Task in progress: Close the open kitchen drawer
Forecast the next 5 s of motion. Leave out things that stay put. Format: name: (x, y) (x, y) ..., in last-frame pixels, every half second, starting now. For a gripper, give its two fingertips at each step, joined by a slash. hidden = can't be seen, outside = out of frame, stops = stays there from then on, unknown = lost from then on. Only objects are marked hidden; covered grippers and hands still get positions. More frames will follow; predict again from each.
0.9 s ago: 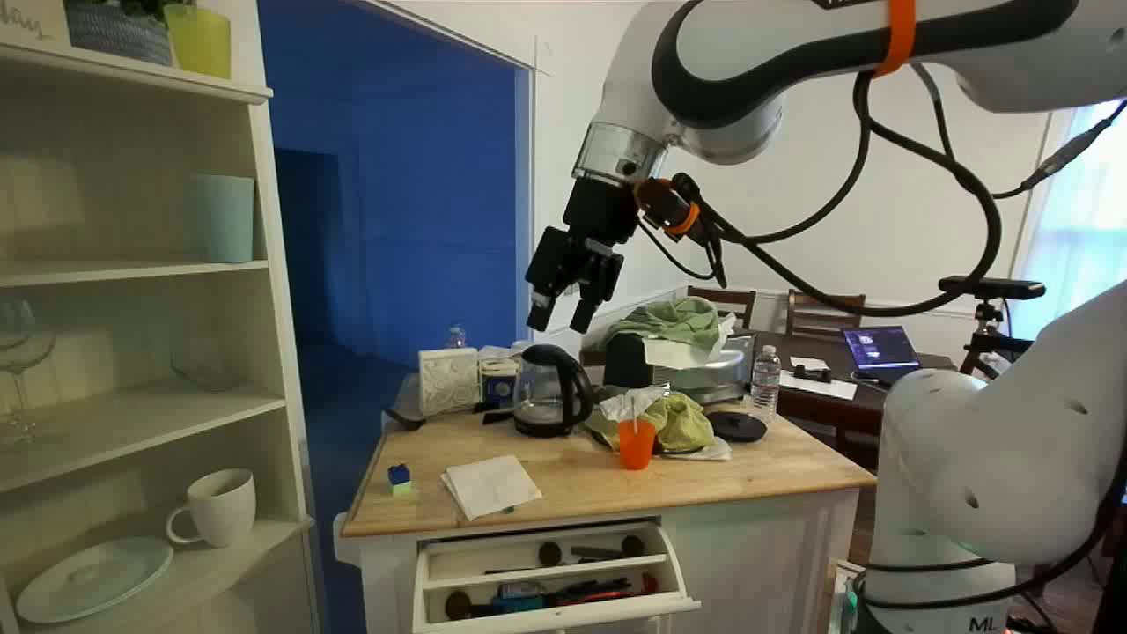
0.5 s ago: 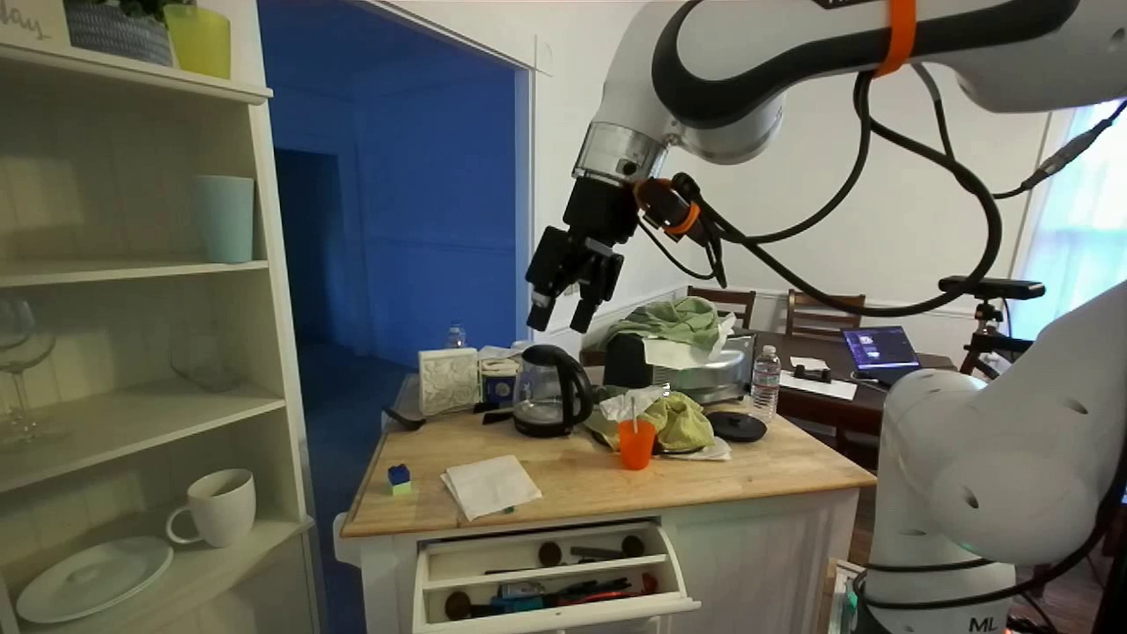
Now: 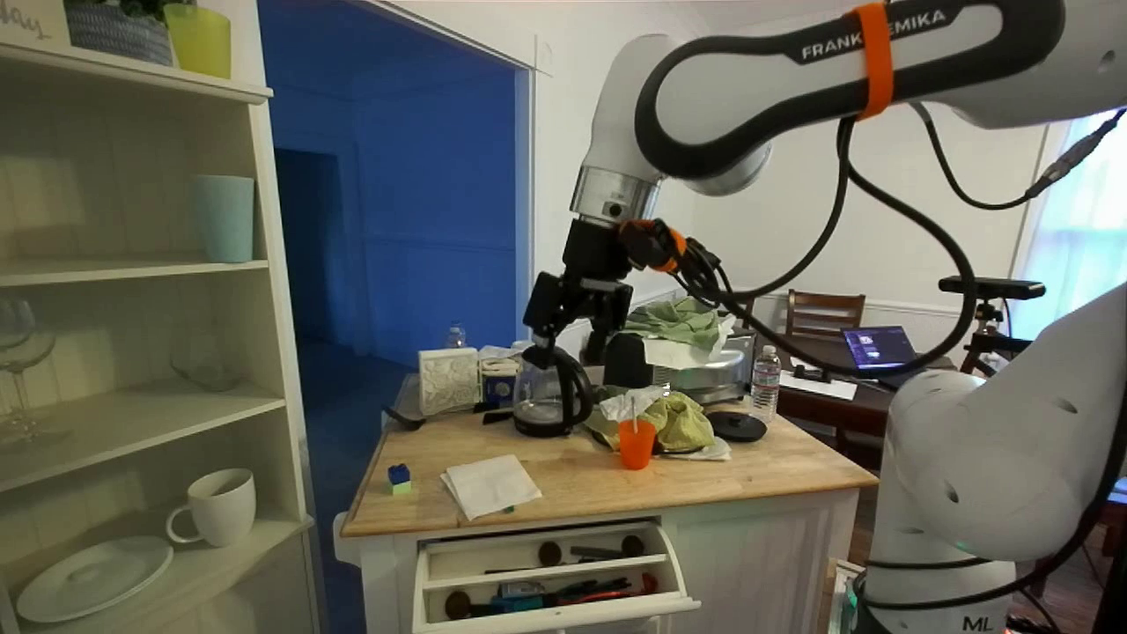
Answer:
gripper: (590, 361)/(542, 366) (627, 443)/(570, 457) (613, 469)/(553, 483) (593, 512)/(533, 527) (605, 556)/(547, 575) (608, 564)/(550, 583) (608, 564)/(551, 583) (611, 572)/(554, 592) (616, 593)/(560, 613) (613, 617)/outside outside

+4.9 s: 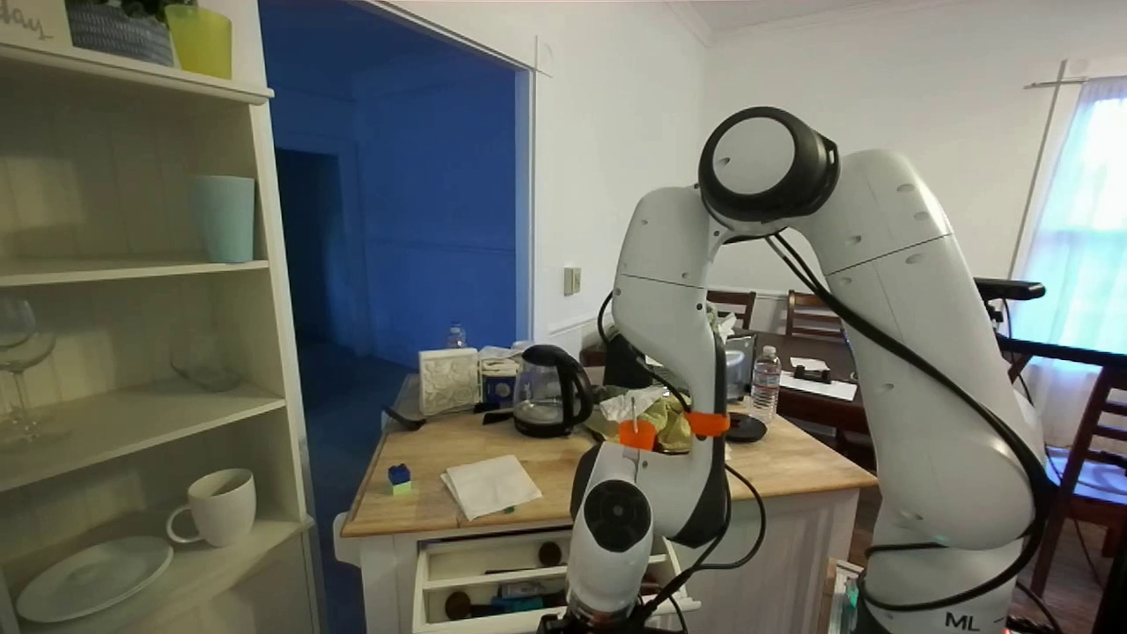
gripper: outside outside (597, 628)/outside outside (597, 627)/outside (590, 607)/(538, 613) (583, 574)/(533, 578) (585, 574)/(536, 578) (577, 574)/(526, 579) (588, 565)/(536, 572) (604, 582)/(550, 601)

